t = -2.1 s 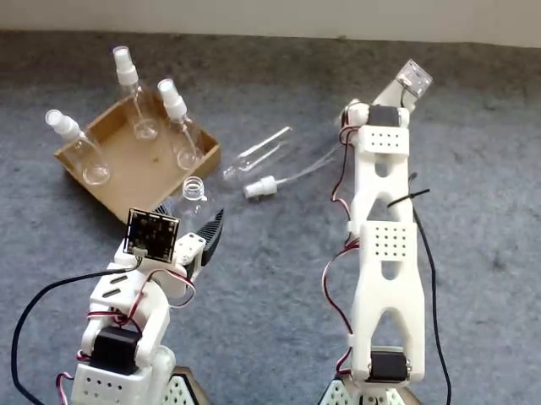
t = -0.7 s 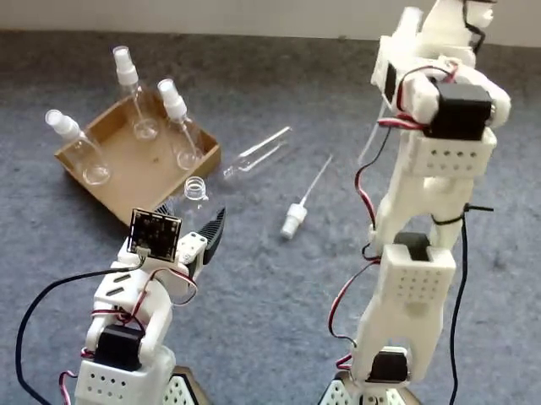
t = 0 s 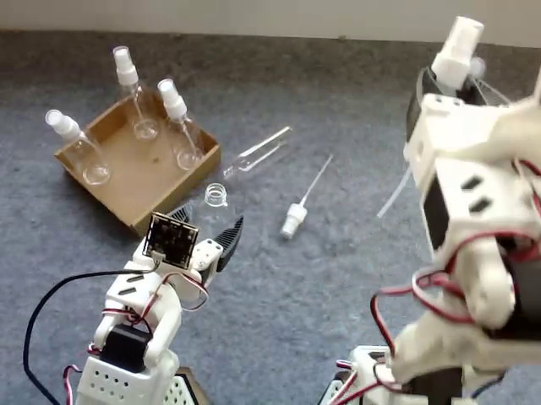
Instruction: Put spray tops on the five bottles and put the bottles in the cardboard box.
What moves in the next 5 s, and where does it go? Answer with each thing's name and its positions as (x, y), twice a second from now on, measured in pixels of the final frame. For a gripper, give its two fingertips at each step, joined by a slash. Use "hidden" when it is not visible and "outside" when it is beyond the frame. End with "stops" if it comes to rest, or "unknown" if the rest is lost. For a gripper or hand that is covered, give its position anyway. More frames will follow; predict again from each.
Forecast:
clear plastic bottle: (213, 219) (243, 237) (259, 251) (285, 279) (290, 284) (290, 284) (290, 284) (286, 279) (279, 270) stops
white spray top with tube: (445, 86) (420, 165) (390, 159) (367, 149) (359, 162) (355, 179) (349, 187) (334, 192) (316, 208) (310, 220) (304, 232)
left gripper: (194, 201)/(243, 216) (227, 219)/(274, 241) (243, 231)/(287, 257) (278, 256)/(316, 293) (285, 261)/(321, 300) (285, 261)/(321, 300) (285, 261)/(321, 300) (278, 255)/(316, 292) (268, 247)/(308, 281) stops
right gripper: (427, 69)/(470, 79) (403, 156)/(444, 160) (376, 152)/(410, 156) (354, 144)/(386, 146) (346, 158)/(378, 158) (342, 177)/(374, 176) (335, 185)/(368, 183) (320, 191)/(352, 188) (312, 204)/(340, 201) (328, 199)/(349, 198) (344, 194)/(357, 195)

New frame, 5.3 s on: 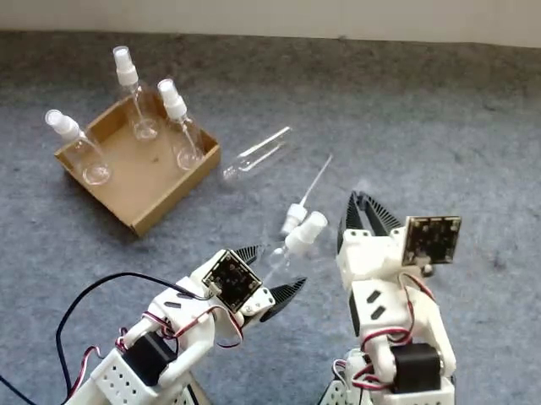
clear plastic bottle: (276, 267) (275, 267) (275, 266) (271, 263) (261, 254) (251, 243) (231, 224) (221, 212) (219, 208) (219, 202) (229, 166)
white spray top with tube: (301, 239) (297, 237) (293, 236) (290, 234) (277, 223) (262, 212) (237, 191) (225, 177) (218, 171) (214, 162) (231, 119)
left gripper: (265, 246)/(307, 278) (264, 245)/(306, 277) (263, 245)/(306, 277) (260, 242)/(301, 274) (250, 231)/(289, 263) (233, 223)/(279, 247) (208, 205)/(261, 220) (200, 186)/(255, 198) (195, 177)/(254, 189) (190, 172)/(251, 185) (207, 138)/(262, 156)
right gripper: (353, 192)/(363, 193) (333, 203)/(342, 204) (316, 212)/(326, 213) (308, 220)/(316, 220) (283, 243)/(292, 242) (284, 241)/(293, 241) (275, 233)/(283, 232) (277, 227)/(284, 225) (283, 216)/(290, 215) (281, 203)/(289, 202) (264, 212)/(272, 210)

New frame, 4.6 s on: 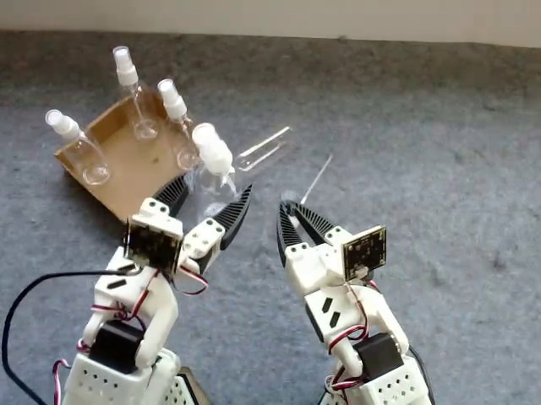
clear plastic bottle: (219, 199) (232, 158) (244, 159) (256, 160) (265, 163) (269, 171) (273, 179) (267, 179) (242, 166) (205, 146) (152, 138)
white spray top with tube: (216, 158) (234, 110) (238, 109) (241, 109) (243, 115) (242, 131) (241, 147) (232, 153) (207, 142) (173, 121) (123, 105)
left gripper: (191, 170)/(252, 183) (211, 130)/(265, 149) (220, 134)/(276, 146) (230, 138)/(287, 143) (235, 144)/(295, 145) (237, 153)/(297, 156) (238, 162)/(300, 167) (230, 164)/(292, 169) (203, 155)/(266, 154) (166, 132)/(232, 126) (112, 120)/(178, 116)
right gripper: (281, 203)/(289, 202) (260, 214)/(268, 213) (260, 212)/(269, 210) (261, 209)/(270, 207) (262, 208)/(271, 206) (262, 210)/(271, 207) (263, 212)/(271, 209) (264, 211)/(273, 209) (269, 207)/(277, 205) stops

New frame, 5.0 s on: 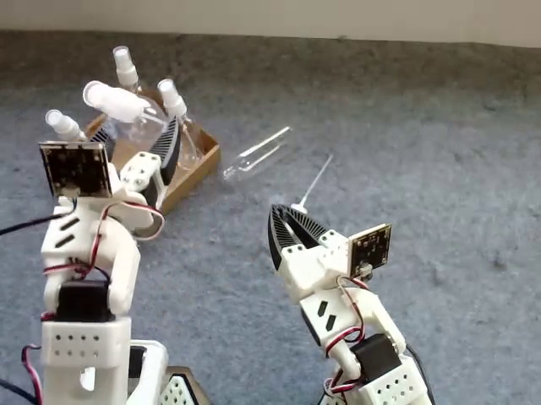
clear plastic bottle: (152, 138) (137, 134) (135, 137) (138, 140) (142, 143) (146, 150) (142, 149) (141, 148) (140, 149) stops
white spray top with tube: (123, 105) (111, 96) (113, 101) (118, 104) (126, 109) (130, 117) (125, 114) (123, 113) (123, 115) (123, 118) (122, 120)
left gripper: (112, 120)/(178, 116) (105, 123)/(158, 118) (106, 126)/(157, 122) (110, 127)/(160, 122) (115, 128)/(163, 126) (118, 134)/(165, 131) (114, 133)/(159, 129) (112, 132)/(158, 128) (112, 133)/(159, 130) (111, 134)/(160, 132) (109, 135)/(163, 134)

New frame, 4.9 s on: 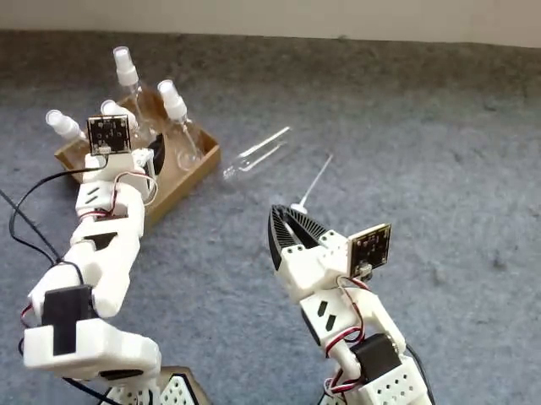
clear plastic bottle: (261, 155) (261, 155) (261, 155) (261, 155) (261, 155) (261, 155) (261, 155) (262, 156) (265, 154) (278, 147) (282, 133)
left gripper: (110, 135)/(161, 133) (107, 137)/(168, 138) (105, 139)/(174, 142) (127, 138)/(197, 148) (187, 132)/(244, 157) (223, 131)/(267, 160) (240, 132)/(273, 162) (246, 137)/(280, 172) (253, 140)/(277, 176) (265, 135)/(287, 170) (266, 124)/(290, 159)
right gripper: (272, 206)/(280, 204) (291, 202)/(298, 201) (309, 198)/(316, 198) (327, 194)/(332, 194) (342, 191)/(347, 191) (348, 189)/(353, 190) stops

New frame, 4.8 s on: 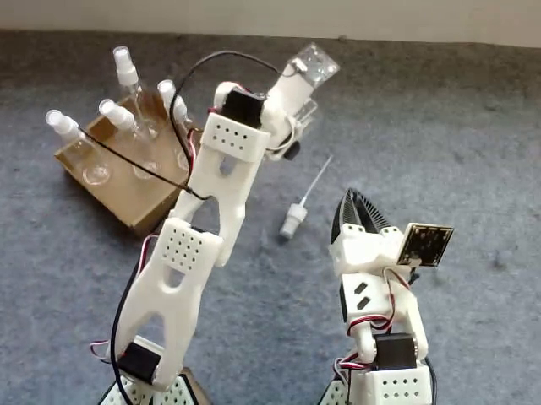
clear plastic bottle: (284, 133) (278, 132) (265, 156) (243, 213) (236, 239) (234, 246) (232, 232) (233, 234) (234, 230) (234, 227) (227, 237)
left gripper: (269, 125)/(292, 158) (261, 124)/(286, 160) (248, 147)/(267, 186) (230, 199)/(237, 240) (220, 223)/(225, 263) (216, 232)/(220, 270) (215, 217)/(220, 254) (219, 219)/(224, 256) (221, 216)/(226, 254) (221, 211)/(227, 253) (220, 211)/(229, 271)

